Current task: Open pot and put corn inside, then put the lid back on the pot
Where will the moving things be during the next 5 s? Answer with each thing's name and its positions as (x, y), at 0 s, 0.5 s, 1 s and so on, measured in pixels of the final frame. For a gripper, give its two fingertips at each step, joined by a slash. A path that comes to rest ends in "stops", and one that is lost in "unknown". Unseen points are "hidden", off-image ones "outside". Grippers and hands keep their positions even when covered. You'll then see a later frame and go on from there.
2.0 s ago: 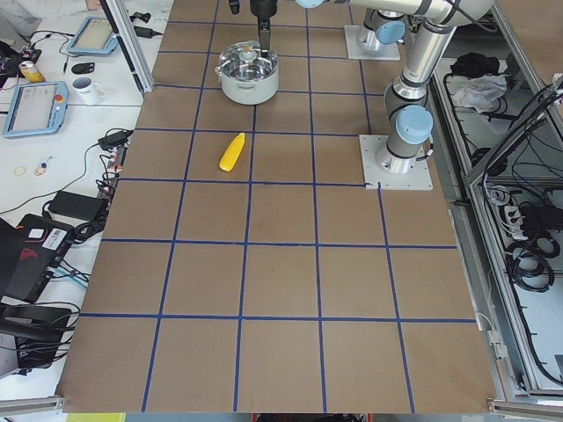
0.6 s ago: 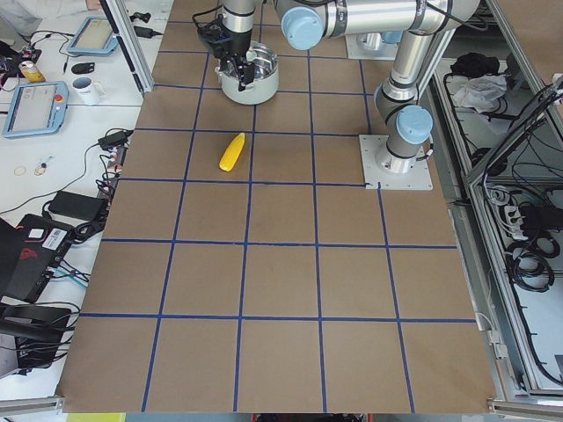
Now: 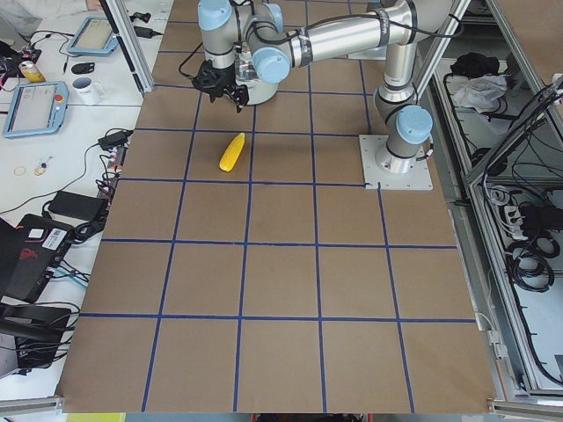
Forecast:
yellow corn cob: (232, 152) (232, 152) (232, 152) (232, 152) (230, 151) (229, 150) (224, 144) (226, 110) (228, 72) (232, 51) (237, 56)
glass pot lid: (248, 60) (248, 60) (248, 60) (249, 48) (251, 26) (253, 3) hidden hidden hidden hidden hidden
robot's left gripper: (239, 111)/(215, 102) (233, 135)/(210, 130) (238, 147)/(216, 145) (241, 152)/(219, 151) (239, 157)/(219, 156) (232, 158)/(221, 157) (226, 144)/(214, 143) (220, 101)/(211, 99) (227, 63)/(218, 61) (235, 52)/(226, 50) (238, 57)/(230, 56)
robot's right gripper: (240, 53)/(245, 41) (242, 58)/(247, 47) (243, 58)/(247, 49) (244, 55)/(247, 49) (246, 27)/(249, 22) outside outside outside stops

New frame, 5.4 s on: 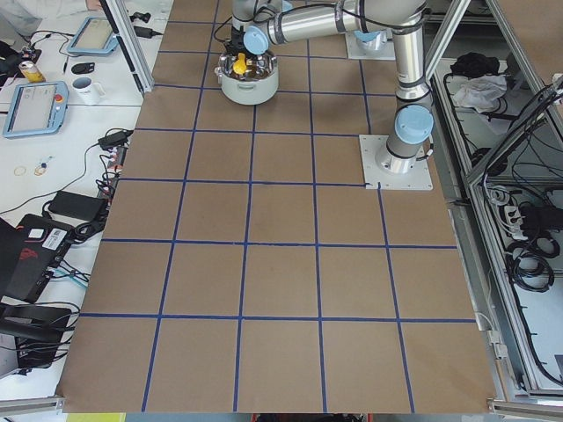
yellow corn cob: (241, 60) (247, 68) (250, 72) stops
glass pot lid: hidden hidden hidden hidden hidden hidden (241, 32) (244, 42) (246, 52) (247, 58) (247, 59)
robot's left gripper: (244, 64)/(236, 63) (251, 73)/(244, 72) (258, 73)/(239, 71) (261, 65)/(240, 62) (253, 66)/(233, 56) (244, 73)/(229, 58) (246, 64)/(243, 46) (248, 61)/(249, 45) (250, 70)/(251, 57) stops
robot's right gripper: outside outside outside outside outside (239, 8)/(241, 3) (238, 32)/(241, 27) (239, 46)/(243, 41) (241, 50)/(245, 46) stops

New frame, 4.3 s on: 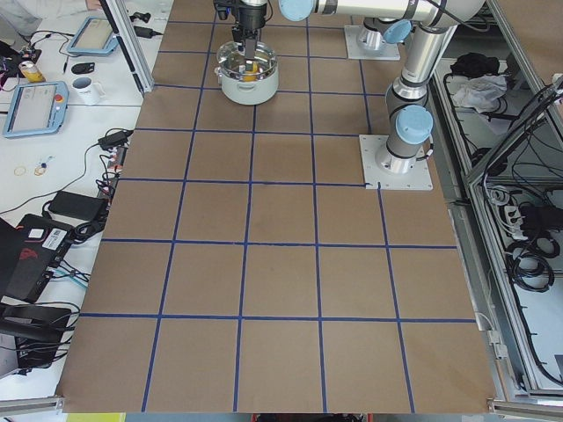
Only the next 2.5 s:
robot's right gripper: (242, 51)/(246, 46) (242, 53)/(247, 47) (242, 53)/(247, 46) (239, 45)/(245, 34) (250, 1)/outside outside

